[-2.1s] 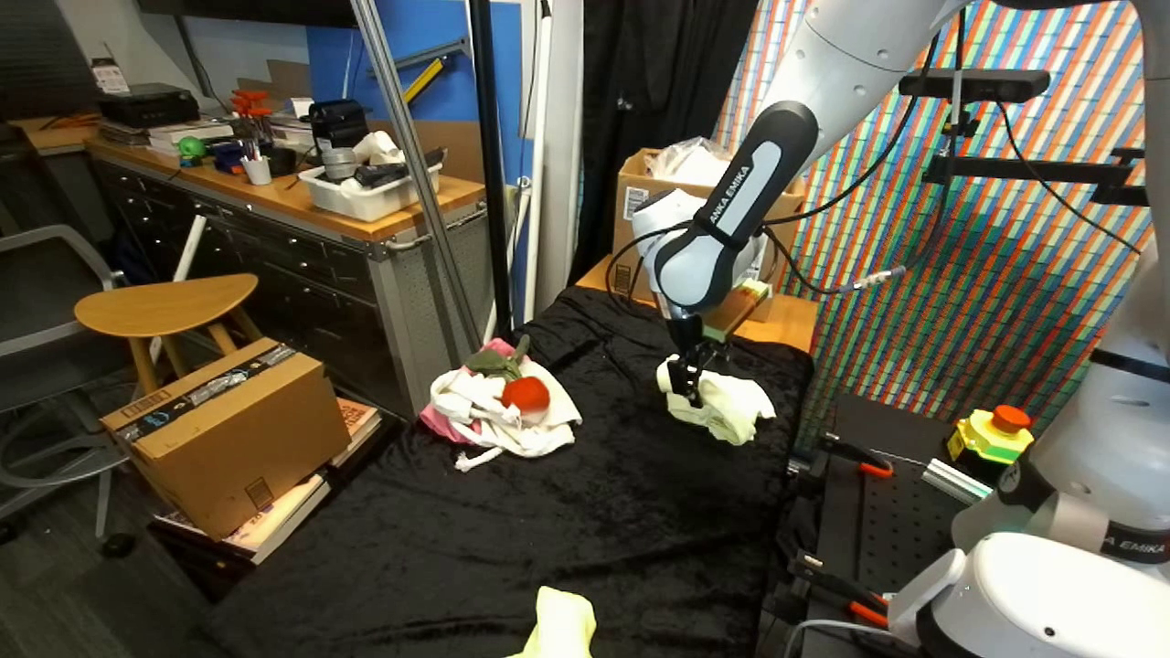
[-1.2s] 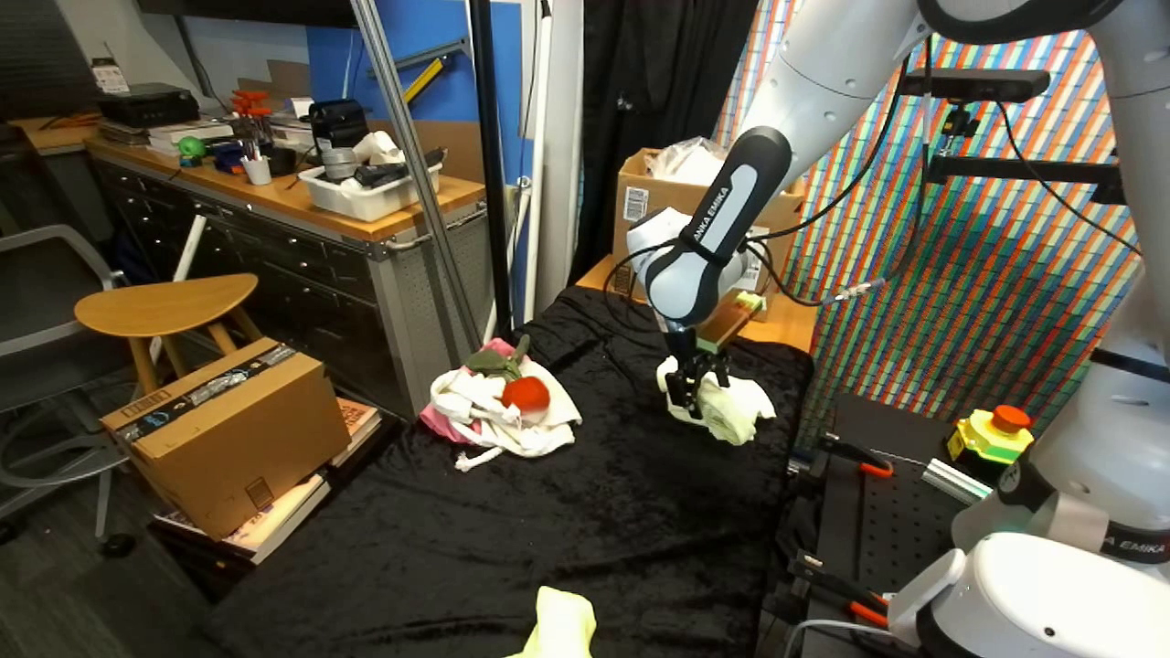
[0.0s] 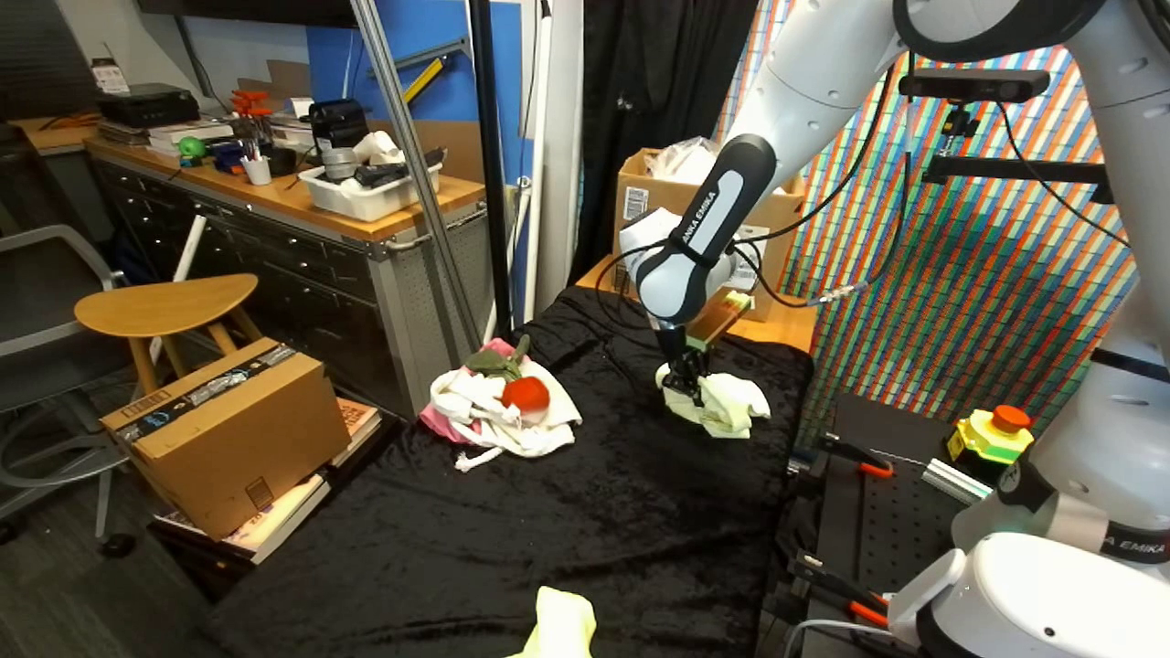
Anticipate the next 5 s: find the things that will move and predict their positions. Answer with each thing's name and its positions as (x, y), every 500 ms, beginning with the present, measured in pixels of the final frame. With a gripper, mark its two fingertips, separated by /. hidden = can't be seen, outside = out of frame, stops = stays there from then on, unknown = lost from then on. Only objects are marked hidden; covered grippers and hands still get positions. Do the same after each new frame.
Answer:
pale green cloth: (713, 398) (686, 389) (640, 364) (591, 348) (561, 353) (535, 363) (510, 373) (498, 401) (489, 431) (481, 459) (481, 459)
gripper: (704, 402)/(702, 404) (680, 380)/(678, 382) (641, 349)/(640, 351) (595, 330)/(594, 332) (546, 315)/(545, 317) (518, 330)/(516, 332) (512, 351)/(508, 356) (525, 337)/(505, 363) (532, 327)/(504, 360) (542, 350)/(518, 387) (552, 411)/(545, 461)

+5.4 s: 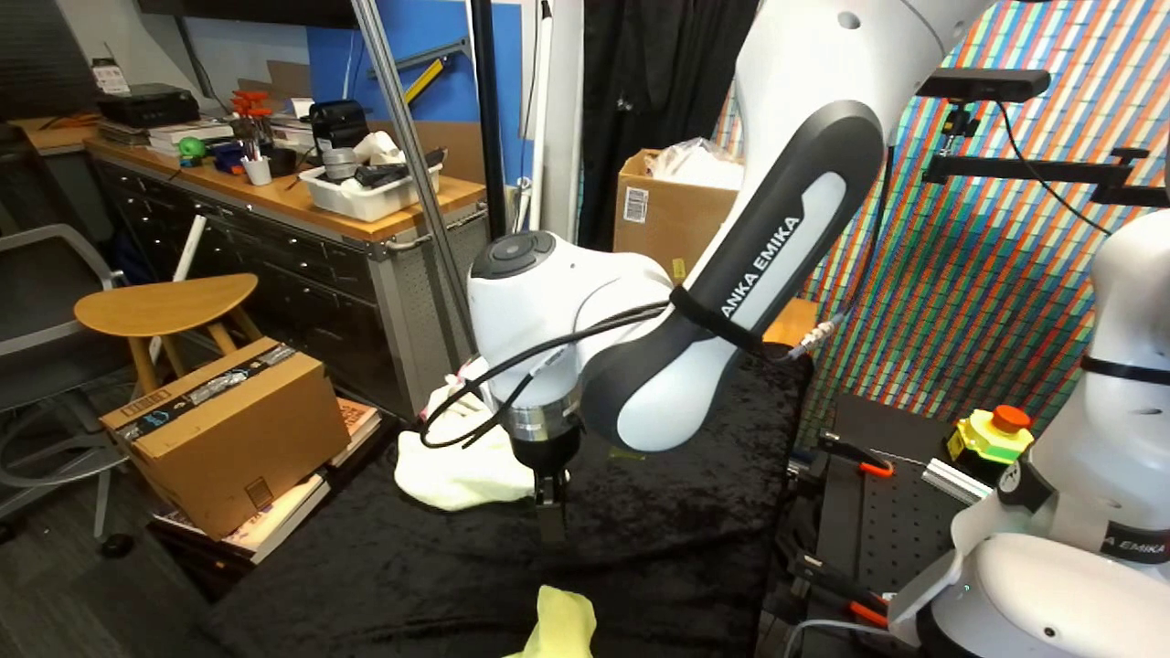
gripper: (554, 470)/(556, 532) (569, 518)/(577, 586) (560, 581)/(597, 651) (546, 606)/outside (533, 603)/(597, 653) (526, 599)/outside (516, 584)/(552, 656) (519, 571)/(551, 642) (526, 581)/(560, 653) (530, 608)/outside (540, 631)/(552, 656)

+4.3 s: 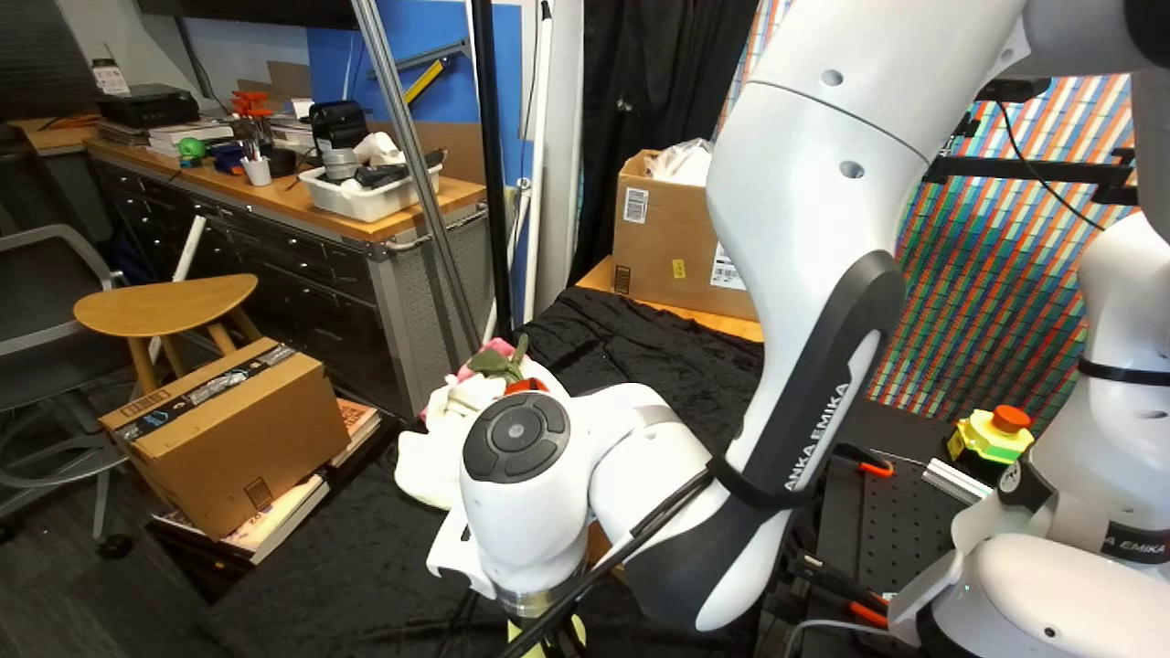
yellow cloth: (541, 651) (543, 653) (541, 653) (498, 622) (462, 515) (465, 388) (476, 364) (478, 385) (484, 396) (490, 404) (492, 403)
gripper: (528, 600)/outside (537, 624)/outside (541, 636)/(545, 645) (521, 589)/(524, 598) (495, 459)/(495, 466) (504, 343)/(503, 347) (509, 333)/(507, 338) (508, 359)/(505, 364) (524, 366)/(522, 370) (534, 361)/(521, 387) (545, 340)/(527, 384)

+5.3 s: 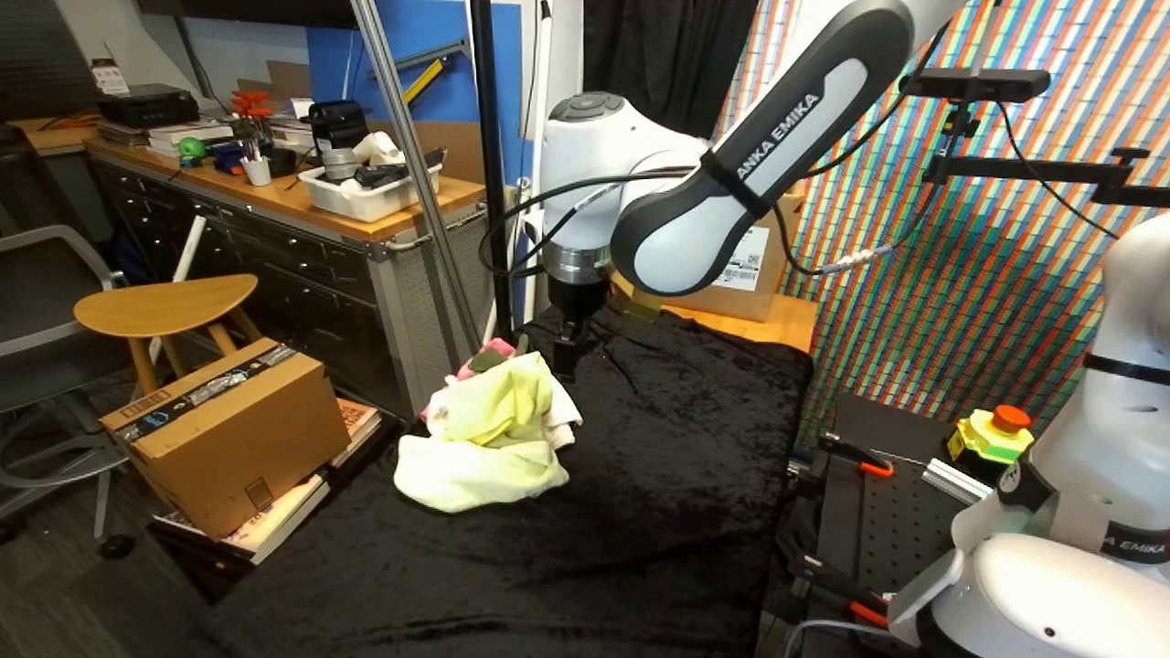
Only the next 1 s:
gripper: (580, 335)/(567, 378) (666, 328)/(671, 371) (721, 296)/(734, 338)

